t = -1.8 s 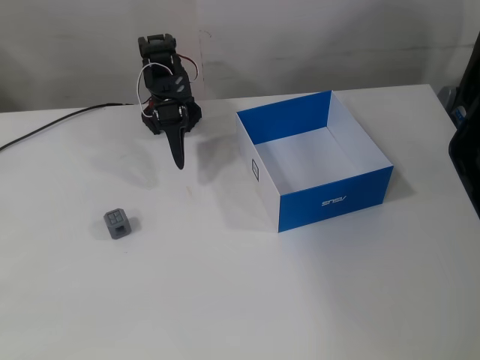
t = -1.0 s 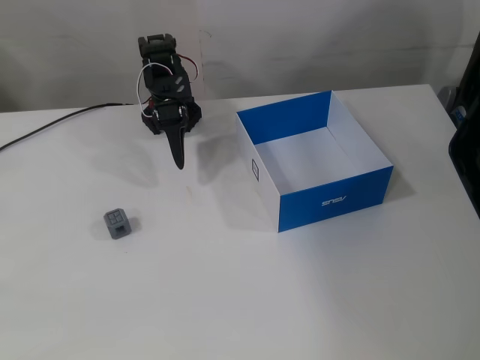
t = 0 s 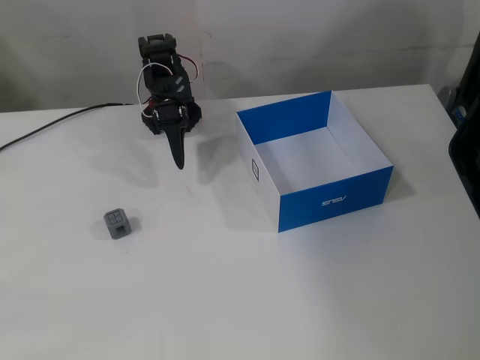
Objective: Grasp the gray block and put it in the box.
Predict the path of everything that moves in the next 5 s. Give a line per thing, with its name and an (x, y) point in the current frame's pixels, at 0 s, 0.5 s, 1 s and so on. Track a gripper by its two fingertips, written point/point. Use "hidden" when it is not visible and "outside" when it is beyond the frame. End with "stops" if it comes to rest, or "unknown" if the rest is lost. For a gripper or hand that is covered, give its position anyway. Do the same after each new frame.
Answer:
black gripper: (181, 169)/(181, 166) (182, 169)/(182, 166) (182, 169)/(183, 166) (181, 169)/(182, 166) (168, 166)/(170, 164) (145, 160)/(148, 157) (132, 166)/(140, 160) (117, 174)/(133, 163) (100, 184)/(132, 170) (94, 198)/(134, 183) (96, 217)/(137, 198)

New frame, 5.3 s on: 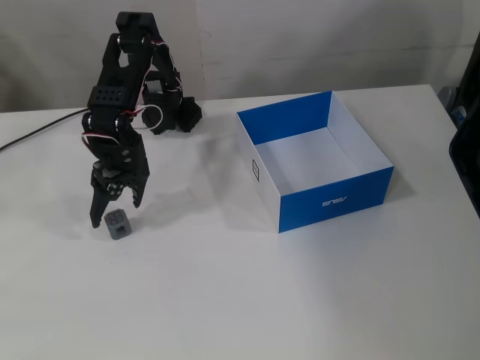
gray block: (117, 223) (131, 218) (138, 207) (163, 178) (193, 145) (225, 114) (261, 94) (287, 108) (303, 101) (310, 134) (315, 178)
black gripper: (95, 227)/(137, 208) (119, 227)/(143, 211) (125, 218)/(147, 203) (154, 189)/(170, 176) (188, 156)/(199, 145) (222, 125)/(230, 116) (258, 104)/(271, 99) (287, 119)/(299, 114) (304, 111)/(317, 107) (300, 110)/(309, 107) (291, 111)/(295, 109)

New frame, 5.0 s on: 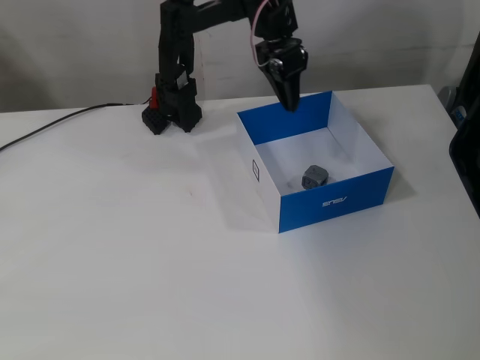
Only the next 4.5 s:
black gripper: (291, 111)/(295, 109) (244, 109)/(247, 107) (179, 124)/(182, 122) (154, 138)/(157, 136) (160, 158)/(163, 156) (175, 173)/(176, 171) (191, 175)/(191, 172) (191, 168)/(192, 165) stops

